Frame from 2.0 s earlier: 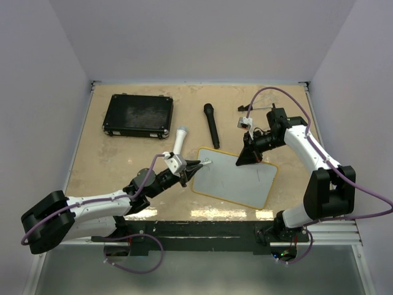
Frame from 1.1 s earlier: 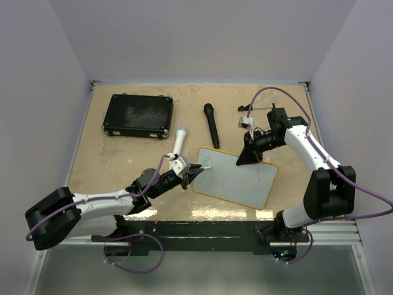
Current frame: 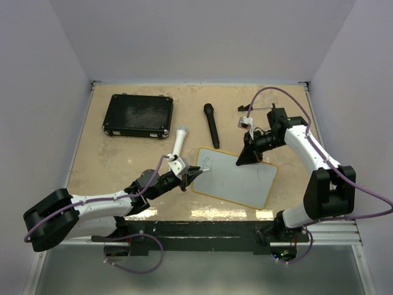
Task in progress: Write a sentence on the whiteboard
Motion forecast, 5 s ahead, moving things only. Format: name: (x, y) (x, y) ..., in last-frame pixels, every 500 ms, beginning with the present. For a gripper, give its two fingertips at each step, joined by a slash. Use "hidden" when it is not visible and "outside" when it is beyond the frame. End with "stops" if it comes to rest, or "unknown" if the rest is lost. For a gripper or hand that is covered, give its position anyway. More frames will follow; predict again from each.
white marker pen: (200, 171) (203, 169) (205, 166) (208, 165) (208, 167) (207, 168) (206, 170) (203, 171) (206, 170) (209, 169) (212, 168)
robot's left gripper: (200, 168)/(201, 170) (204, 167)/(205, 168) (205, 163)/(206, 165) (208, 163)/(209, 164) (205, 161)/(206, 163) (205, 164)/(206, 165) (207, 167)/(208, 168) (203, 169)/(204, 171) (206, 167)/(207, 169) (210, 166)/(211, 167) (213, 165)/(214, 166)

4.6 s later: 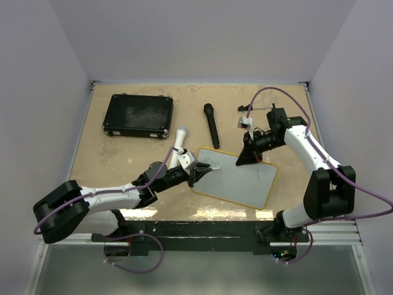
white marker pen: (210, 169) (213, 167) (214, 165) (209, 169) (210, 169) (212, 167) (202, 165) (200, 168) (200, 173) (200, 176) (207, 177)
robot's left gripper: (210, 166)/(211, 168) (214, 164)/(215, 165) (213, 162)/(214, 164) (208, 166)/(209, 168) (210, 170)/(211, 172) (213, 166)/(214, 167) (200, 161)/(201, 163) (205, 173)/(206, 175) (205, 177)/(206, 178) (199, 174)/(201, 175) (205, 176)/(206, 178)

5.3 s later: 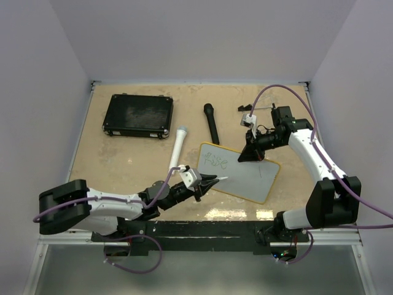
white marker pen: (217, 179) (230, 173) (230, 171) (230, 169) (230, 169) (231, 170) (231, 172) (232, 174) (230, 176) (232, 175) (232, 172)
robot's left gripper: (217, 177)/(218, 178) (231, 171)/(232, 173) (233, 168)/(235, 170) (232, 166)/(234, 167) (228, 167)/(229, 168) (227, 170)/(229, 172) (232, 170)/(234, 172) (232, 172)/(234, 174) (230, 174)/(232, 176) (232, 173)/(233, 175) (233, 169)/(234, 171)

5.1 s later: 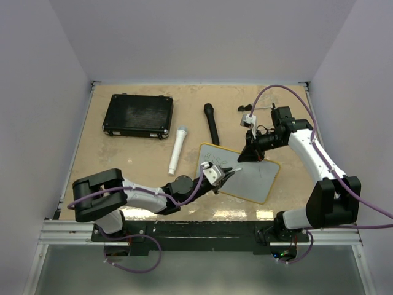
white marker pen: (232, 171) (236, 169) (237, 170) (235, 174) (233, 172) (233, 172) (233, 171) (234, 170) (240, 170) stops
robot's left gripper: (233, 169)/(234, 171) (236, 167)/(238, 169) (238, 168)/(239, 170) (236, 171)/(237, 173) (233, 170)/(234, 171) (233, 169)/(234, 171) (233, 169)/(234, 171) (233, 168)/(234, 169) (241, 167)/(242, 169) stops

